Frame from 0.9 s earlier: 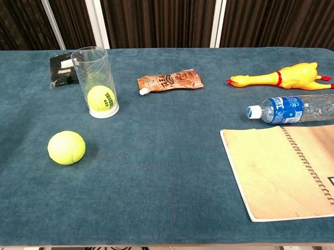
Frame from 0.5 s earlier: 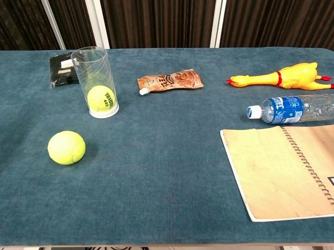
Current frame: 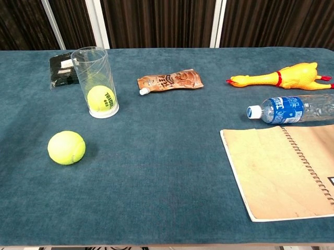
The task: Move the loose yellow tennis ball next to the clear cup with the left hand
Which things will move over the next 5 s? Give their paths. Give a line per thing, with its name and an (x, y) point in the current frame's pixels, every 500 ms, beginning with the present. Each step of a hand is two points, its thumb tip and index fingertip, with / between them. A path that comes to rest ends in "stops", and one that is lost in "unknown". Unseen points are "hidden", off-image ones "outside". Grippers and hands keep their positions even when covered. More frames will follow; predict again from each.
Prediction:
yellow tennis ball: (67, 147) (67, 147) (67, 147) (67, 147) (63, 152) (55, 142) (50, 53) (72, 20) (78, 27) (76, 44) (93, 77)
left robot hand: outside (0, 128)/(12, 73) (33, 167)/(77, 118) (58, 179)/(98, 137) (61, 174)/(90, 146) (60, 164)/(78, 142) (62, 79)/(77, 52) (83, 46)/(96, 19) (86, 51)/(98, 27) (78, 59)/(92, 33) (75, 56)/(97, 21)

